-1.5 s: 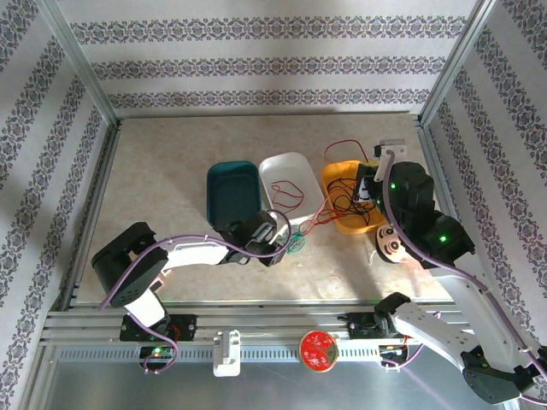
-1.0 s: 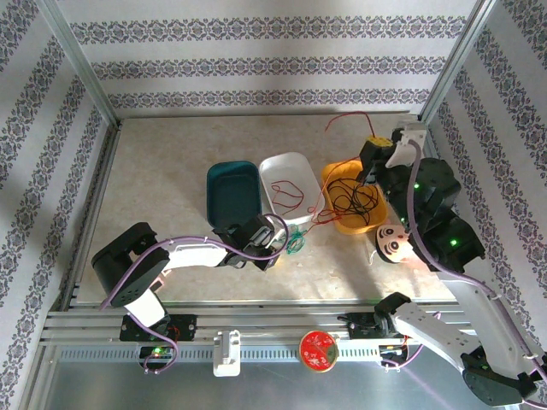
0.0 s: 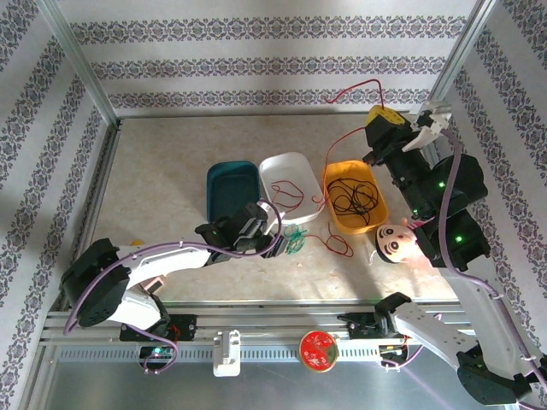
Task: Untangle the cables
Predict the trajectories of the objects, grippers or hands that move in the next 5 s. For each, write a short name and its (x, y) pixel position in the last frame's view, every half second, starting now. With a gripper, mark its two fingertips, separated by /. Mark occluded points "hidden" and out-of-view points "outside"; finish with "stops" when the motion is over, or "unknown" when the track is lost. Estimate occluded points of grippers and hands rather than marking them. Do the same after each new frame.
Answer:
red cable: (352, 129) (325, 151) (297, 172) (287, 182) stops
red cable: (332, 243) (332, 243) (332, 243) (332, 243) (332, 243) (332, 243) (332, 243) (329, 239) (325, 234) (323, 227) (317, 221)
robot's left gripper: (269, 229)/(284, 241) (234, 211)/(258, 218) (221, 211)/(246, 214) (225, 215)/(250, 219) (244, 217)/(268, 227) (278, 228)/(296, 244) (280, 234)/(295, 249) (280, 234)/(295, 249) (281, 235)/(296, 250) (292, 221)/(306, 238) (311, 220)/(321, 234)
robot's right gripper: (373, 108)/(373, 108) (341, 95)/(341, 94) (311, 147)/(312, 147) (300, 179)/(301, 179) (311, 171)/(325, 173) (322, 242)/(335, 242) (323, 245)/(335, 245) (322, 238)/(331, 237) (327, 236)/(327, 236) (323, 221)/(323, 221) (311, 210)/(312, 210)

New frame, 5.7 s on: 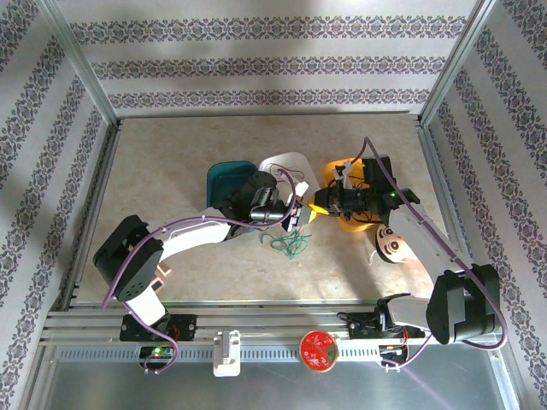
red cable: (306, 213) (308, 214) (306, 213) (305, 215) (305, 214) (306, 211) (307, 202) (308, 194) (308, 187) (307, 188) (303, 197)
long green cable: (285, 243) (286, 244) (285, 244) (285, 244) (285, 244) (287, 243) (289, 241) (292, 238) (295, 236) (293, 237) (287, 242)
robot's left gripper: (314, 214)/(314, 214) (307, 218)/(307, 218) (305, 216)/(305, 216) (304, 219)/(304, 219) (304, 220)/(305, 220) (305, 218)/(305, 218) (313, 198)/(313, 198) (313, 195)/(313, 195) (312, 183)/(312, 183) (313, 184)/(313, 184) (309, 189)/(309, 189)
robot's right gripper: (308, 203)/(309, 204) (333, 189)/(339, 196) (320, 206)/(323, 209) (312, 209)/(314, 211) (318, 196)/(323, 200) (320, 204)/(326, 209) (354, 201)/(361, 208) (341, 206)/(349, 211) (335, 209)/(343, 214) (297, 232)/(306, 232) (294, 232)/(303, 231)

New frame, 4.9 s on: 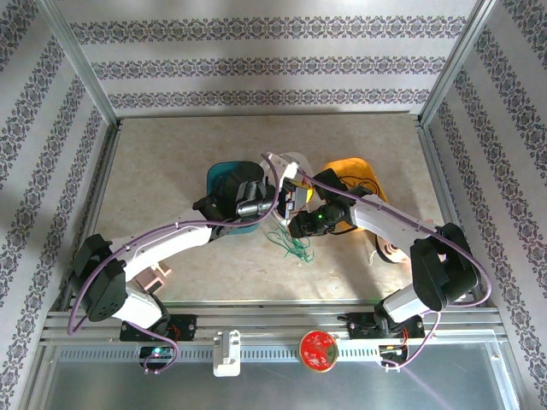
red cable: (303, 195) (306, 204) (309, 212) (312, 217) (314, 201) (310, 180) (309, 183) (307, 184) (306, 179) (308, 165) (307, 168)
short green cable: (297, 246) (299, 245) (300, 244) (302, 243) (303, 243) (309, 235) (309, 235) (309, 235) (310, 236) (317, 235) (321, 234)
long green cable: (287, 242) (288, 241) (290, 241) (291, 240) (291, 238) (295, 234) (295, 235) (295, 235) (297, 238) (305, 238) (306, 232)
robot's left gripper: (310, 190)/(310, 191) (307, 180)/(307, 180) (315, 179)/(315, 179) (311, 211)/(311, 211) (321, 192)/(321, 192) (318, 172)/(318, 172) (316, 177)/(316, 177) (312, 181)/(313, 181) (306, 170)/(306, 170) (313, 144)/(313, 144) (310, 155)/(310, 155)
robot's right gripper: (291, 234)/(300, 233) (335, 207)/(345, 211) (340, 207)/(350, 212) (340, 207)/(350, 212) (341, 206)/(351, 210) (340, 205)/(350, 209) (315, 229)/(325, 230) (306, 236)/(315, 236) (313, 242)/(316, 242) (318, 234)/(322, 234) (314, 232)/(326, 232)

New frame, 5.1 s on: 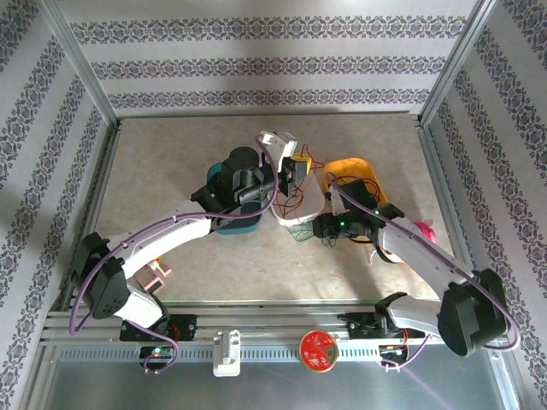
red cable: (307, 168) (301, 171) (295, 174) stops
short green cable: (322, 233) (323, 233) (323, 233) (323, 232) (321, 231) (320, 229) (318, 221) (314, 216) stops
robot's left gripper: (309, 159)/(309, 159) (301, 133)/(301, 133) (289, 169)/(296, 171) (279, 154)/(302, 160) (295, 212)/(313, 227) (298, 217)/(315, 232) (310, 219)/(323, 233) (298, 197)/(310, 205) (305, 195)/(315, 202) (313, 194)/(314, 195) (306, 189)/(314, 196)
robot's right gripper: (316, 228)/(328, 228) (333, 211)/(346, 213) (331, 218)/(344, 219) (325, 229)/(338, 230) (327, 240)/(338, 240) (332, 238)/(333, 238) (326, 224)/(326, 224) (321, 222)/(321, 222) stops

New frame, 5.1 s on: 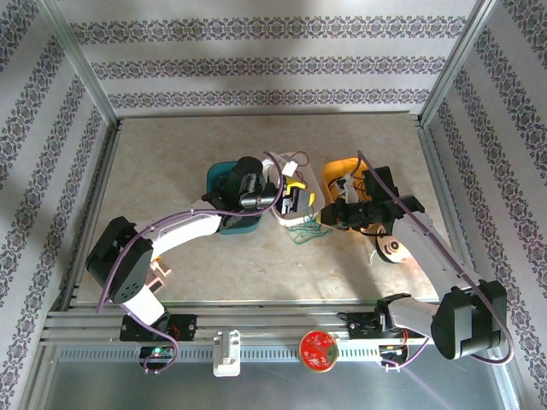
short green cable: (312, 219) (312, 219) (312, 219) (312, 219) (312, 219) (312, 219) (312, 219) (308, 212) (303, 203) (279, 193) (231, 173)
robot's left gripper: (304, 188)/(314, 196) (303, 194)/(315, 202) (310, 196)/(313, 198) (310, 194)/(315, 198) (299, 195)/(312, 204) (304, 194)/(315, 202) (308, 203)/(315, 208) (308, 197)/(308, 197) (281, 181)/(281, 181) (248, 173)/(248, 173) (196, 158)/(196, 158)
robot's right gripper: (317, 220)/(317, 220) (317, 220)/(317, 220) (316, 221)/(316, 221) (316, 221)/(316, 221) (316, 221)/(316, 221) (316, 221)/(316, 221) (317, 221)/(317, 221) (318, 218)/(318, 218) (336, 213)/(336, 213) (329, 209)/(336, 212) (334, 207)/(343, 212)

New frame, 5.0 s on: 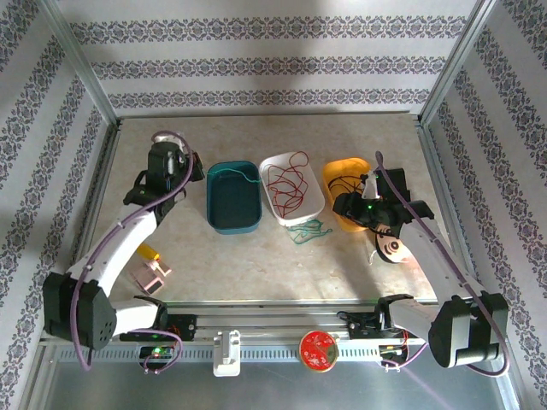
short green cable: (231, 173) (236, 186) (241, 198) (248, 202) (242, 196) (237, 194) (231, 198) stops
robot's left gripper: (196, 158)/(196, 158) (213, 170)/(213, 170) (226, 178)/(226, 178) (240, 167)/(240, 167) (225, 161)/(225, 161) (213, 156)/(213, 156) (217, 170)/(217, 170) (213, 167)/(235, 174) (266, 189)/(284, 205) (279, 215)/(296, 228) (280, 212)/(297, 224)
robot's right gripper: (334, 207)/(343, 212) (333, 208)/(342, 214) (333, 209)/(343, 214) (334, 210)/(343, 215) (334, 212)/(343, 216) (334, 212)/(343, 217) (334, 212)/(343, 217) (334, 213)/(343, 218) (320, 227)/(330, 230) (314, 225)/(325, 227) (318, 230)/(319, 230)

